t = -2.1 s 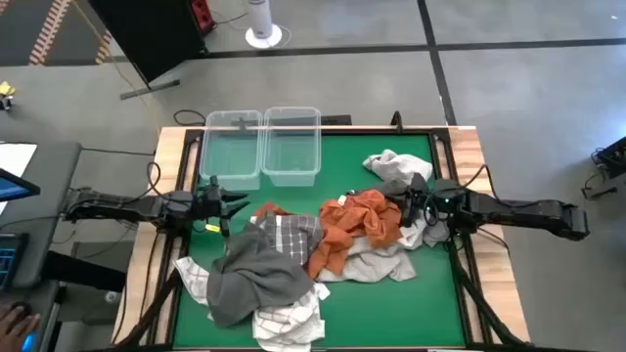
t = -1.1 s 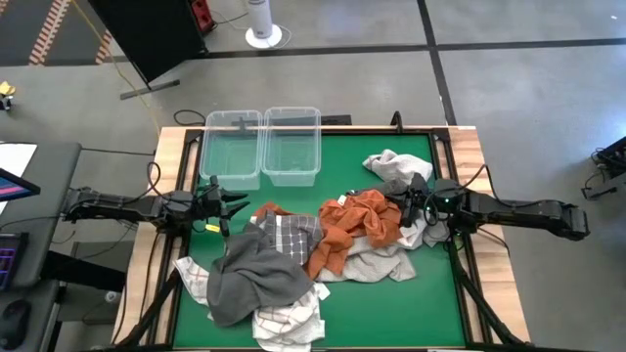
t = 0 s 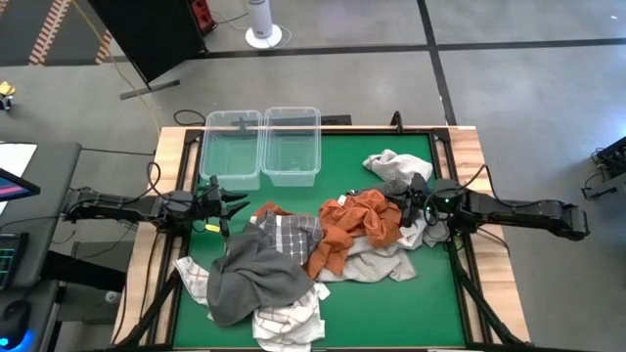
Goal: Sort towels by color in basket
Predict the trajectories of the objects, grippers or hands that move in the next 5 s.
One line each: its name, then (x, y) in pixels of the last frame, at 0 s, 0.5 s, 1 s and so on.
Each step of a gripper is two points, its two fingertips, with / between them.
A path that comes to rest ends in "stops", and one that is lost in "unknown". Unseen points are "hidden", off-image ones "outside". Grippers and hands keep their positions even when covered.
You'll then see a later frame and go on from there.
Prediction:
orange towel: (364, 216) (364, 216) (364, 216) (364, 216) (364, 216) (364, 216) (364, 216) (364, 216) (344, 183) (323, 150) (303, 127)
robot's left gripper: (248, 196)/(250, 202) (248, 196)/(250, 202) (248, 195)/(250, 200) (250, 204)/(251, 209) (242, 197)/(243, 202) (239, 190)/(240, 197) (245, 183)/(250, 195) (246, 183)/(250, 196) (248, 176)/(251, 189) (245, 169)/(248, 182) (240, 153)/(246, 165)
robot's right gripper: (384, 197)/(385, 196) (384, 197)/(385, 196) (384, 197)/(385, 196) (384, 196)/(384, 195) (385, 186)/(385, 185) (368, 218)/(368, 210) (366, 224)/(368, 206) (367, 207)/(367, 206) (346, 169)/(346, 169) (336, 105)/(337, 104) (313, 79)/(313, 78)

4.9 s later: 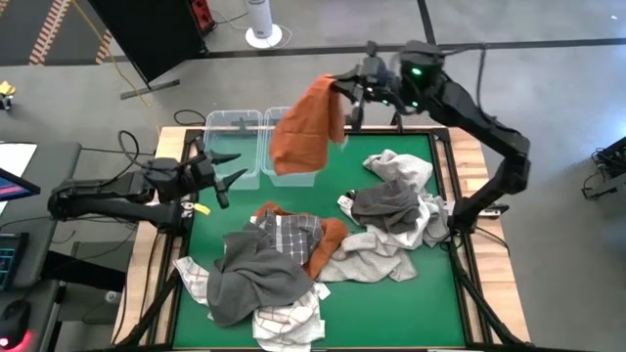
orange towel: (306, 130) (291, 114) (290, 138) (292, 145) (294, 153) stops
robot's left gripper: (242, 155)/(247, 167) (228, 150)/(234, 162) (227, 152)/(233, 164) (227, 152)/(233, 164) (227, 151)/(233, 163) (227, 151)/(233, 163) (227, 152)/(233, 164) (228, 154)/(233, 165) (233, 162)/(237, 174) (246, 171)/(249, 184) (233, 170)/(237, 182)
robot's right gripper: (321, 82)/(321, 81) (295, 73)/(295, 72) (300, 86)/(300, 85) (301, 90)/(301, 89) (289, 129)/(289, 128) (284, 148)/(284, 147) (286, 158)/(286, 156) (287, 156)/(288, 145) (304, 147)/(304, 130) (297, 215)/(291, 196) (289, 249)/(282, 231)

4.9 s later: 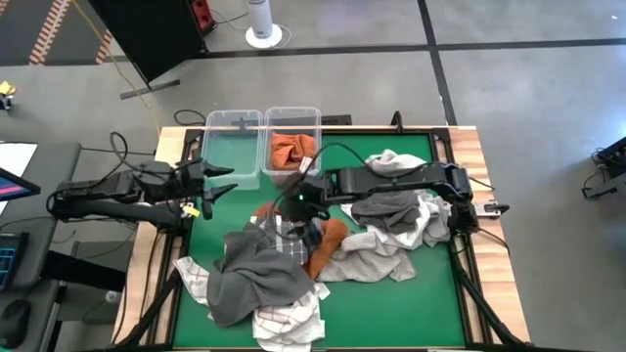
dark gray towel: (252, 277) (252, 277) (252, 277) (252, 276) (256, 267) (274, 231) (274, 146) (299, 138) (312, 128) (323, 110) (329, 91)
robot's right gripper: (287, 239)/(281, 221) (285, 270)/(276, 252) (272, 275)/(268, 256) (274, 272)/(274, 267) (279, 246)/(279, 246) (278, 161)/(278, 161) (284, 82)/(284, 82) (299, 58)/(299, 58) (308, 58)/(308, 58) outside outside

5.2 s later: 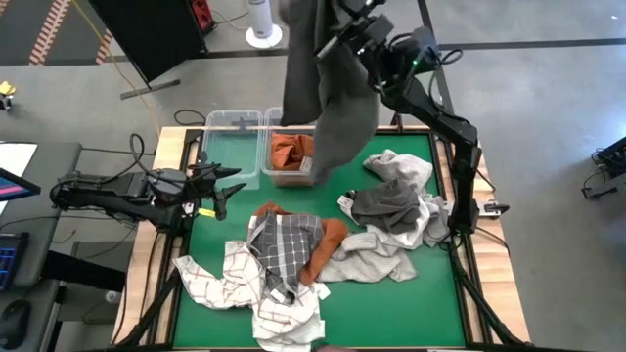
dark gray towel: (332, 84) (303, 127) (307, 153) (305, 158) stops
robot's right gripper: outside (296, 49)/(296, 49) (298, 105)/(299, 104) (290, 154)/(290, 150) (292, 145)/(295, 128) (328, 169)/(332, 152) (335, 183)/(340, 166) (331, 188)/(339, 172) (318, 191)/(327, 174) (321, 189)/(330, 175) (326, 183)/(326, 183)

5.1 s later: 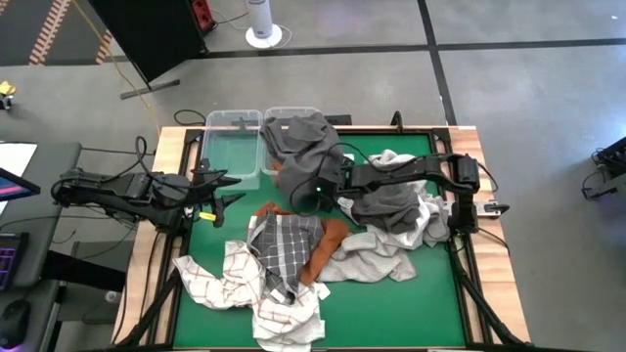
dark gray towel: (304, 158) (300, 150) (293, 132) (291, 136) (290, 143) (293, 147) (294, 149) (292, 151) stops
robot's right gripper: (326, 182)/(326, 181) (322, 151)/(322, 150) (291, 114)/(291, 113) (273, 121)/(273, 121) (280, 138)/(281, 138) (297, 151)/(297, 150) (298, 150)/(299, 150) (288, 145)/(289, 144) (293, 157)/(293, 156) (290, 162)/(292, 149) (290, 148)/(294, 133)

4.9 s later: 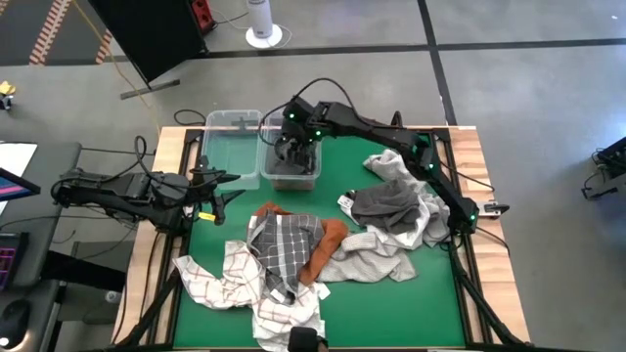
robot's right gripper: (291, 151)/(294, 135) (280, 162)/(282, 145) (282, 169)/(284, 154) (289, 158)/(294, 145) (292, 156)/(296, 142) (291, 159)/(295, 145) (289, 148)/(294, 133) (298, 166)/(302, 152) (291, 146)/(296, 131) (294, 168)/(298, 154) (286, 148)/(291, 133)

